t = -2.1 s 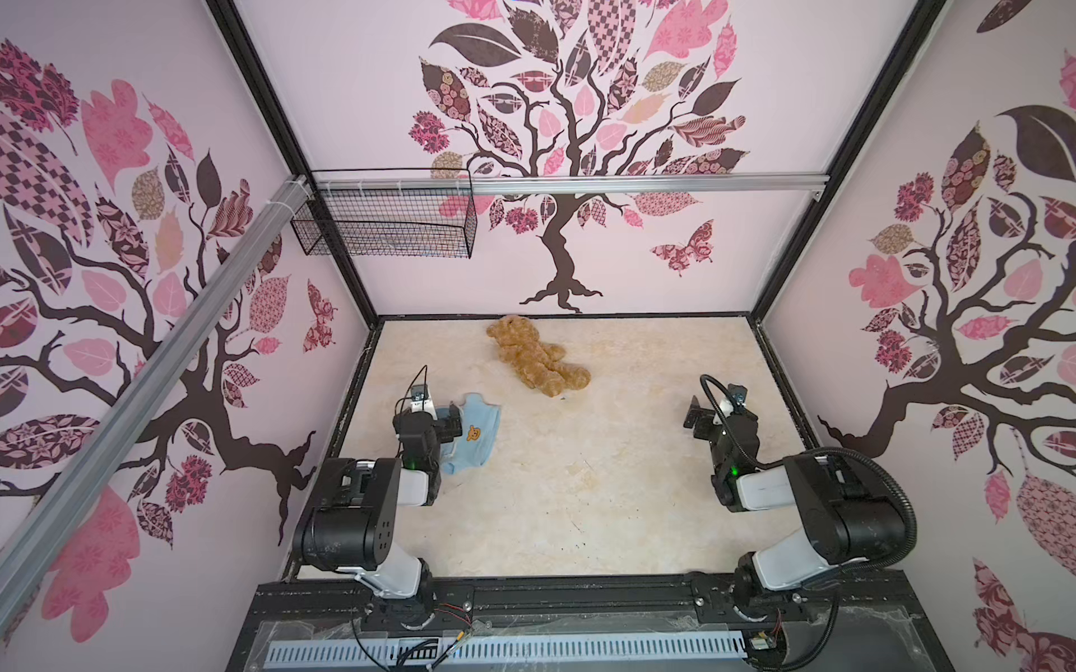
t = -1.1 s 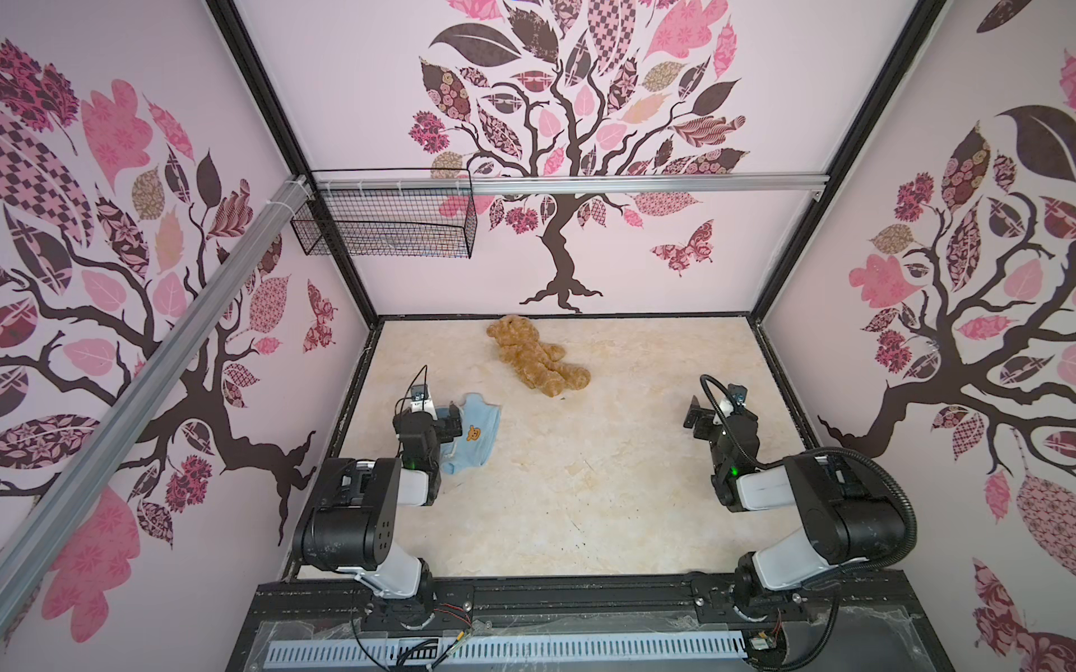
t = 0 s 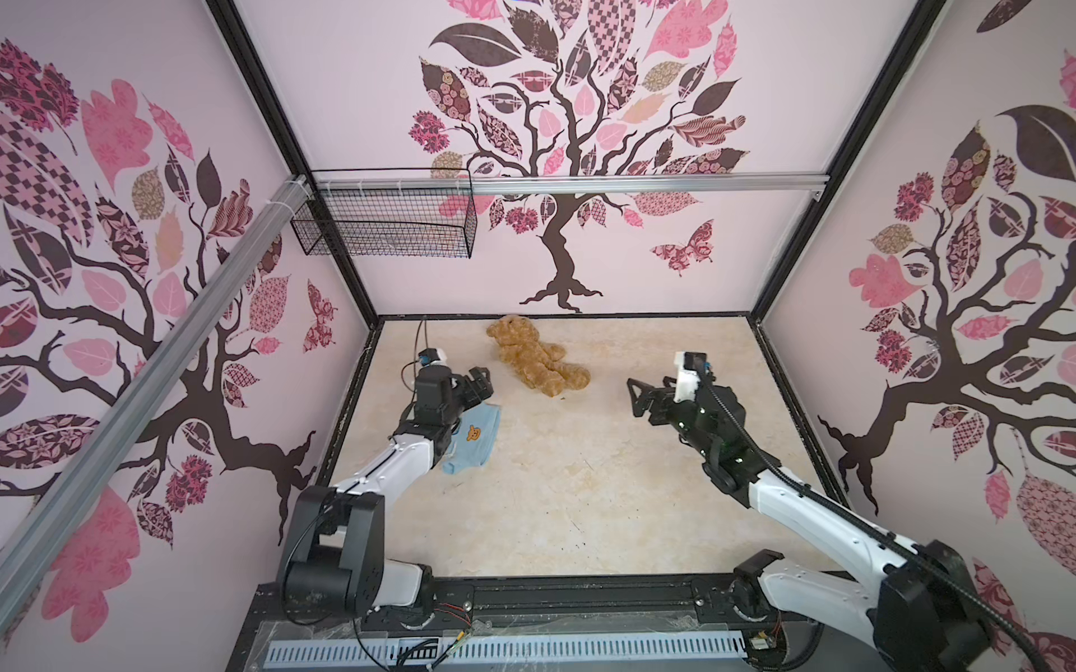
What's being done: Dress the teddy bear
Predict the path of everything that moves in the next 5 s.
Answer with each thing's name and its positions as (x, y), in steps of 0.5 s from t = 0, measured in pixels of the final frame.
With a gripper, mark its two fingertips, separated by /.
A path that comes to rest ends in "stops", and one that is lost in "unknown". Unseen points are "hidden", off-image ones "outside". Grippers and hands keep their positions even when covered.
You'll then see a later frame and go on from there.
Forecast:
brown teddy bear: (535, 356) (536, 356) (540, 356) (553, 359) (573, 369) (593, 381) (612, 397) (631, 414) (649, 428) (657, 422) (657, 422)
robot's left gripper: (454, 386)/(485, 370) (505, 365)/(533, 348) (520, 361)/(538, 350) (537, 354)/(544, 354) (577, 379)/(584, 383) (587, 387)/(594, 392) (578, 396)/(597, 406) (534, 412)/(563, 416) (497, 430)/(534, 427) (461, 431)/(500, 420) (479, 419)/(501, 420)
robot's right gripper: (631, 380)/(665, 378) (605, 399)/(637, 394) (608, 408)/(641, 402) (626, 389)/(657, 387) (605, 396)/(620, 389) (604, 388)/(609, 381) (605, 388)/(607, 386) (662, 403)/(664, 404) (655, 420)/(664, 429) (689, 386)/(713, 405) (653, 397)/(680, 406)

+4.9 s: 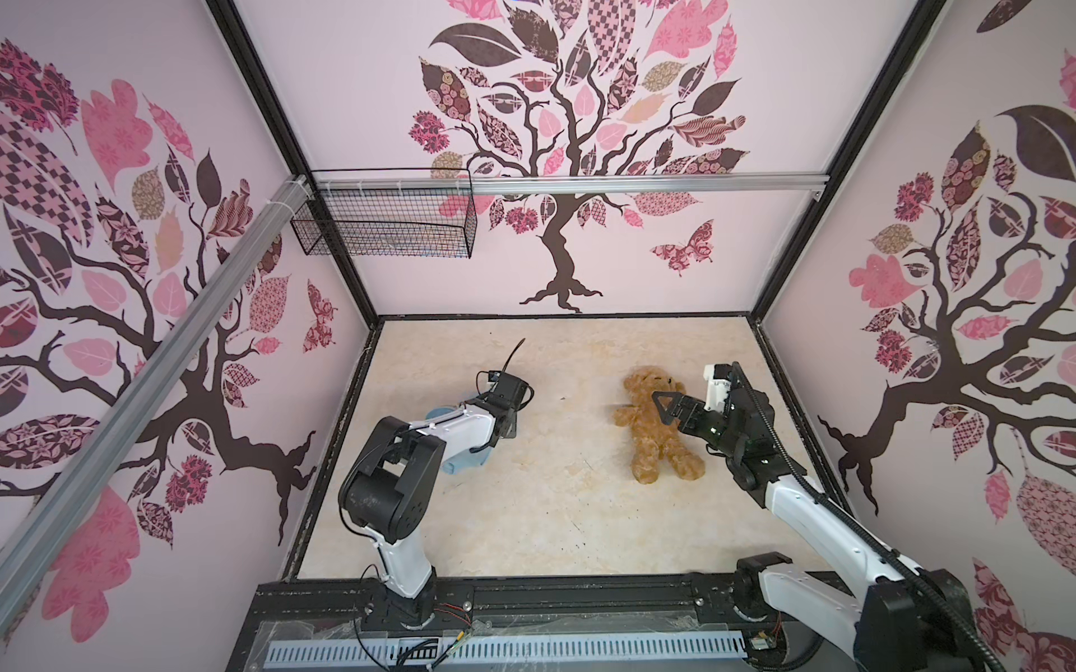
light blue hoodie: (467, 433) (476, 435) (504, 441) (534, 449) (538, 450) (542, 448) (548, 444) (548, 447) (548, 449) (545, 445) (538, 435)
robot's left gripper: (478, 421)/(501, 421) (483, 416)/(492, 416) (540, 420)/(541, 420) (553, 430)/(554, 429) (554, 431)/(555, 430) (533, 441)/(550, 440) (535, 457)/(557, 460) (541, 447)/(559, 450) (546, 447)/(556, 448) (555, 446)/(556, 446) (533, 422)/(534, 422)
robot's right gripper: (654, 394)/(682, 402) (649, 404)/(676, 412) (609, 435)/(637, 426) (565, 460)/(582, 451) (553, 450)/(559, 448) (561, 441)/(561, 441) (563, 443)/(563, 443) (563, 448)/(563, 448) (563, 449)/(564, 449) (564, 450)/(564, 449) (573, 425)/(590, 420)

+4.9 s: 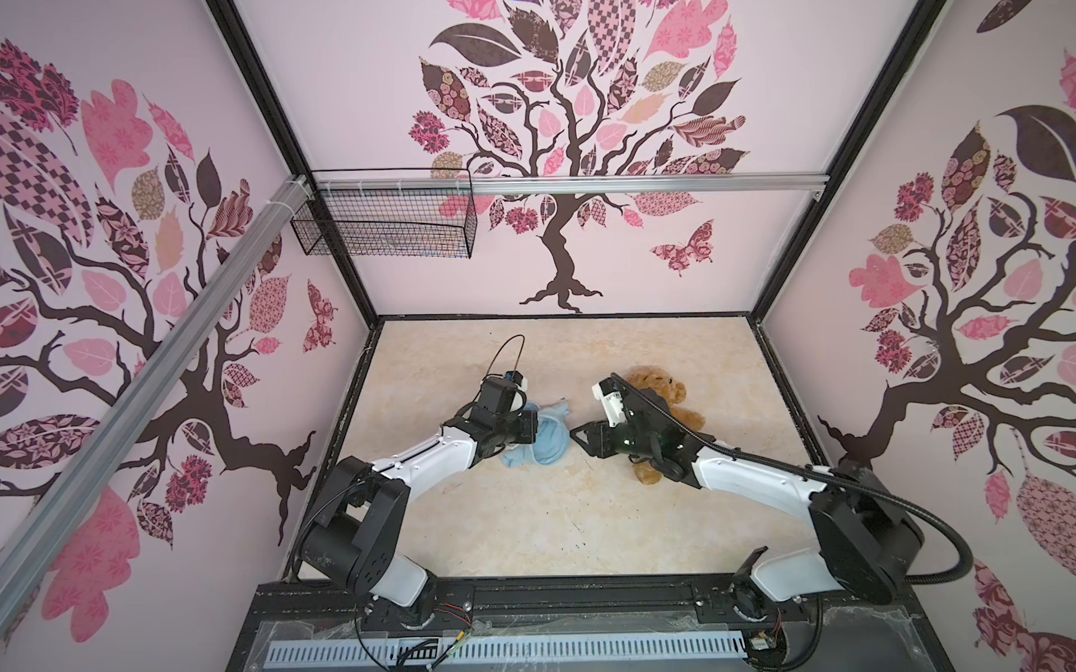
brown teddy bear: (657, 422) (657, 422) (656, 422) (658, 452) (661, 482) (649, 509) (631, 517) (619, 498) stops
light blue hoodie: (538, 435) (536, 435) (538, 437) (535, 440) (531, 442) (533, 453) (537, 463) (538, 465) (536, 463) (539, 459) (545, 454)
robot's left gripper: (536, 423)/(537, 423) (535, 423)/(537, 423) (538, 423)/(539, 423) (537, 424)/(538, 424) (529, 422)/(530, 422) (532, 439)/(533, 439) (540, 450)/(541, 450) (544, 453)/(545, 453) (549, 455)/(550, 455) (559, 445)/(560, 445) (576, 440)/(577, 440)
robot's right gripper: (571, 433)/(584, 430) (646, 378)/(683, 384) (635, 386)/(670, 392) (633, 405)/(643, 406) (612, 428)/(618, 427) (592, 495)/(595, 491) (578, 500)/(581, 497) (568, 475)/(572, 473) (577, 466)/(581, 465) (570, 475)/(574, 472) (565, 475)/(568, 471)

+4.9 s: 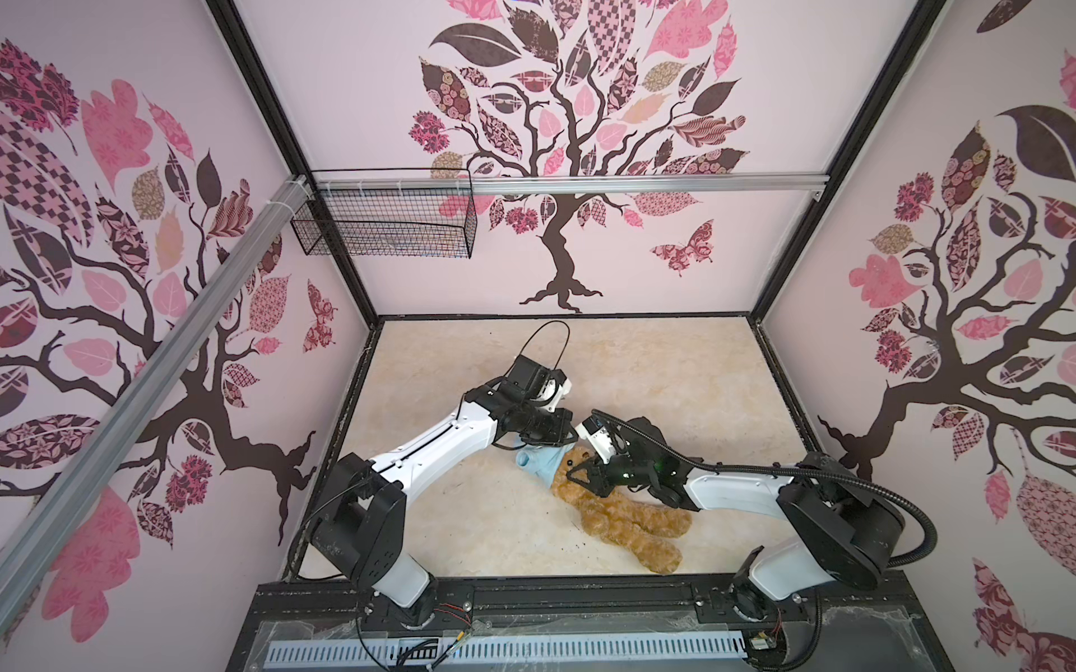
brown teddy bear: (617, 501) (617, 504) (619, 507) (620, 504) (617, 498) (617, 497) (617, 497) (615, 496) (614, 496) (603, 476) (592, 454)
light blue hoodie: (545, 454) (547, 455) (550, 457) (554, 457) (557, 462) (558, 470) (562, 469) (562, 466) (563, 464) (557, 453) (550, 442)
robot's left gripper: (574, 437)/(576, 437) (581, 453)/(586, 453) (578, 447)/(594, 450) (539, 433)/(557, 435) (525, 443)/(538, 444) (543, 462)/(555, 464) (552, 462)/(566, 463) (565, 470)/(578, 470) (571, 468)/(578, 466) (566, 456)/(567, 456) (558, 439)/(559, 441)
robot's right gripper: (565, 475)/(568, 472) (567, 471)/(570, 467) (572, 472)/(574, 468) (577, 470)/(580, 465) (582, 479)/(584, 472) (582, 483)/(584, 475) (582, 482)/(584, 475) (578, 481)/(580, 474) (574, 478)/(576, 470) (579, 472)/(593, 452) (599, 442)/(608, 429)

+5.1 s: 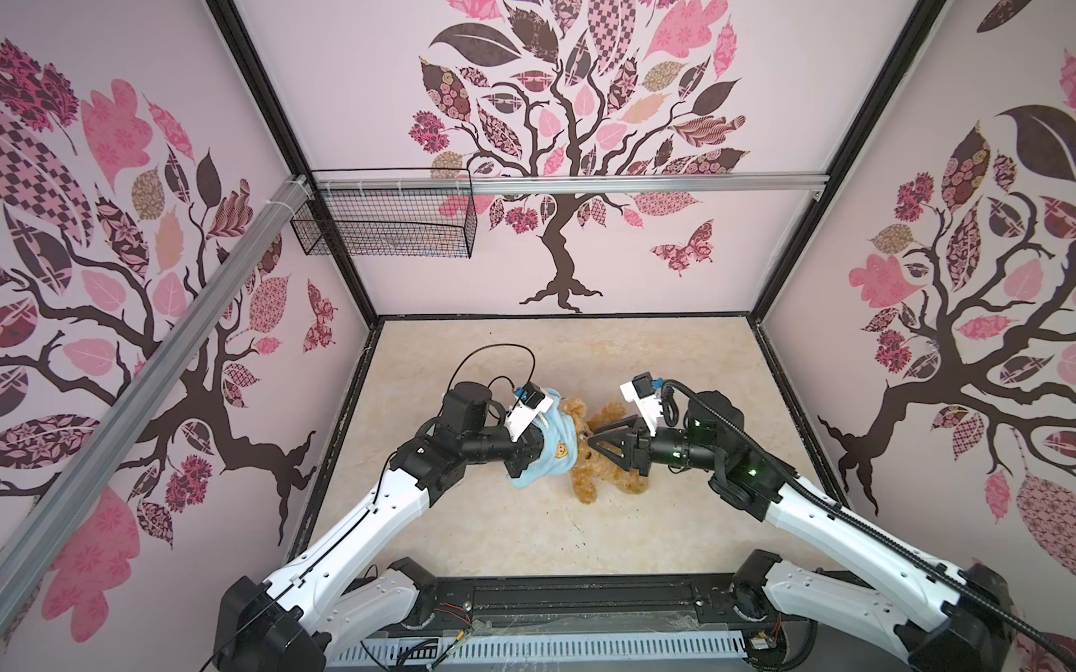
robot's right gripper: (589, 441)/(595, 432) (572, 439)/(576, 435) (592, 416)/(593, 416) (607, 431)/(608, 431) (600, 434)/(604, 433) (580, 482)/(584, 474) (560, 468)/(564, 460) (570, 466)/(570, 465) (605, 460)/(606, 459) (596, 467)/(602, 462) (606, 439)/(610, 437)

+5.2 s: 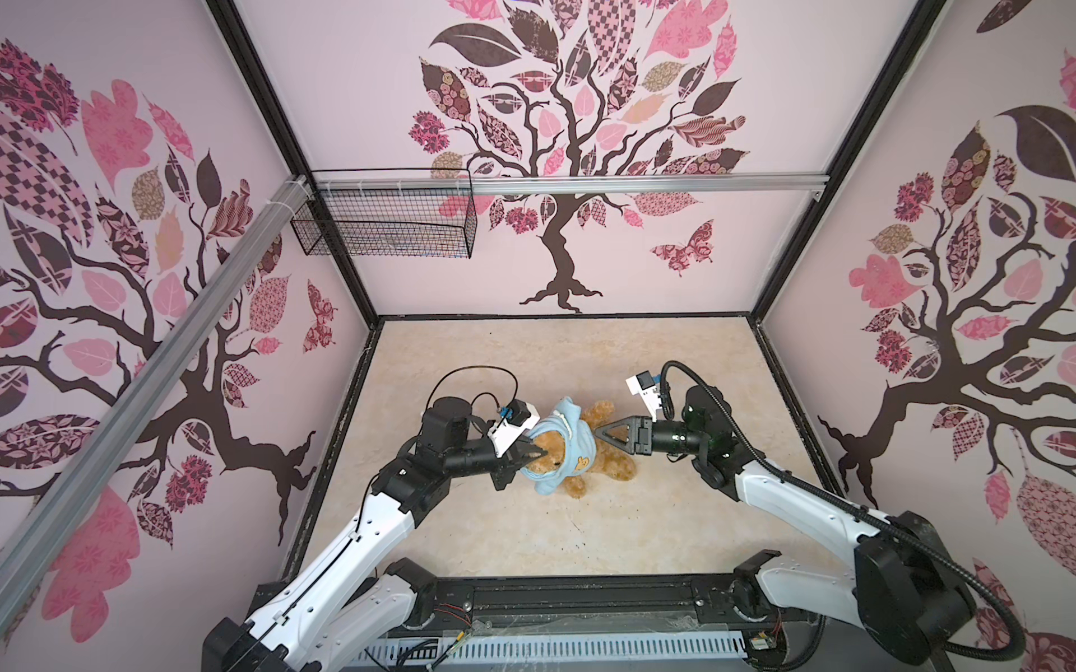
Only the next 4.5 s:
brown teddy bear: (582, 449) (585, 455) (588, 465) (588, 466) (591, 468) (592, 469) (590, 471) (585, 463) (577, 443) (576, 432)
robot's right gripper: (595, 432)/(598, 431) (583, 422)/(583, 422) (616, 435)/(617, 436) (610, 439)/(618, 429) (560, 449)/(568, 426) (560, 435)/(560, 434) (576, 416)/(577, 416) (597, 398)/(610, 392) (559, 483)/(568, 469) (549, 468)/(556, 463)

